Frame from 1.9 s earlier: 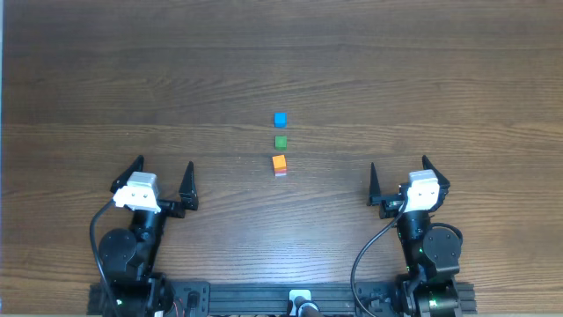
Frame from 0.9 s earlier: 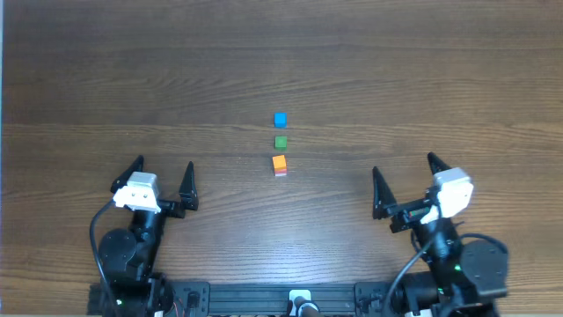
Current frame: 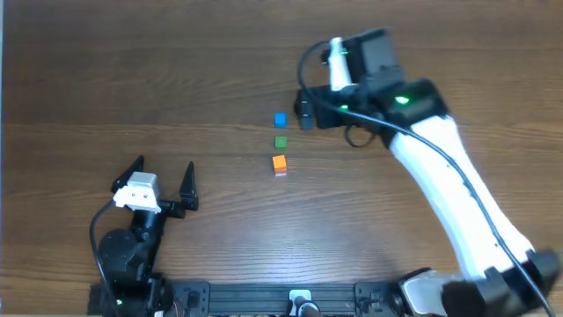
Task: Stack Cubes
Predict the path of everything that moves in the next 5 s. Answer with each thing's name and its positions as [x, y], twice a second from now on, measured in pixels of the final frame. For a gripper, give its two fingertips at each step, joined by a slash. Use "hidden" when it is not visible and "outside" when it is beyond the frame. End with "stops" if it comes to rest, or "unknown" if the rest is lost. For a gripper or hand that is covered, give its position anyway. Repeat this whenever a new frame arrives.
robot's right gripper: [295, 109]/[338, 102] [261, 144]/[300, 137] [263, 136]/[301, 130] [265, 136]/[304, 131] [265, 140]/[302, 134] [267, 140]/[302, 136] [269, 140]/[300, 136] [272, 141]/[297, 138] [273, 141]/[293, 139] [271, 143]/[288, 142] [275, 143]/[286, 142]

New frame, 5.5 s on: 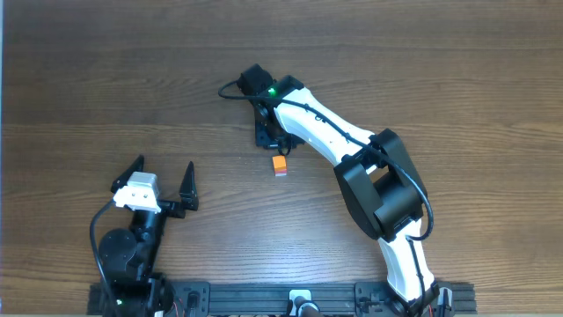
robot's right gripper: [277, 143]/[284, 142] [278, 140]/[282, 140] [274, 122]/[279, 122] [282, 136]/[287, 136] [268, 150]/[272, 149] [279, 150]/[284, 149] [275, 162]/[280, 161] [278, 158]/[283, 157] [277, 154]/[282, 153] [277, 155]/[282, 154] [280, 158]/[284, 158]

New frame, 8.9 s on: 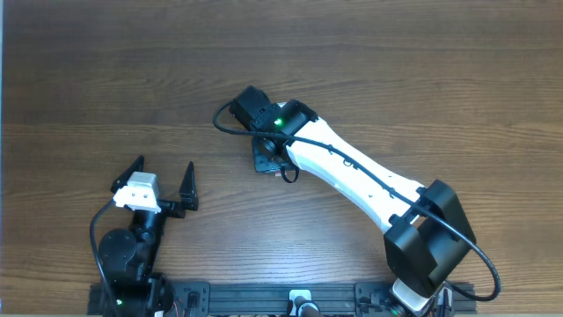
robot's right gripper: [277, 160]/[281, 159] [277, 160]/[282, 159] [277, 159]/[283, 158] [276, 159]/[284, 158] [274, 160]/[283, 158] [271, 163]/[289, 160] [260, 164]/[298, 158] [257, 116]/[301, 113] [257, 117]/[296, 113] [259, 126]/[295, 123] [268, 122]/[289, 121]

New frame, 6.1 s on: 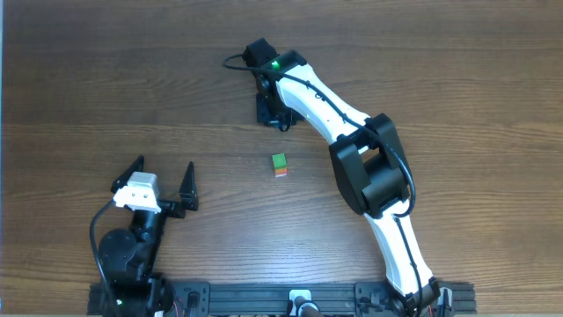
robot's right gripper: [277, 121]/[284, 121] [283, 124]/[285, 124] [286, 108]/[290, 107] [274, 151]/[279, 150] [272, 163]/[276, 162] [271, 160]/[276, 159] [281, 160]/[286, 159] [278, 162]/[283, 161] [276, 160]/[281, 159] stops

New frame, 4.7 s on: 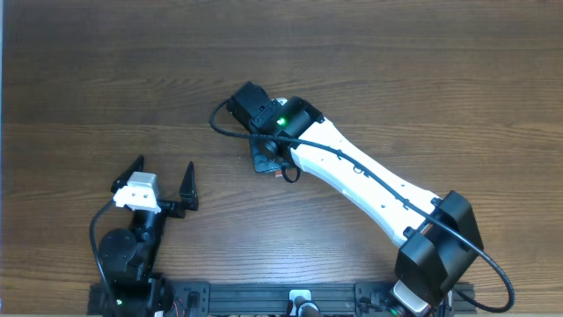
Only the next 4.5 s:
robot's right gripper: [275, 158]/[280, 157] [275, 157]/[280, 156] [277, 158]/[282, 157] [278, 159]/[283, 158] [262, 163]/[300, 154] [271, 139]/[313, 134] [370, 59]/[416, 66] [457, 63]/[530, 72] [462, 178]/[542, 185] [408, 160]/[466, 157]

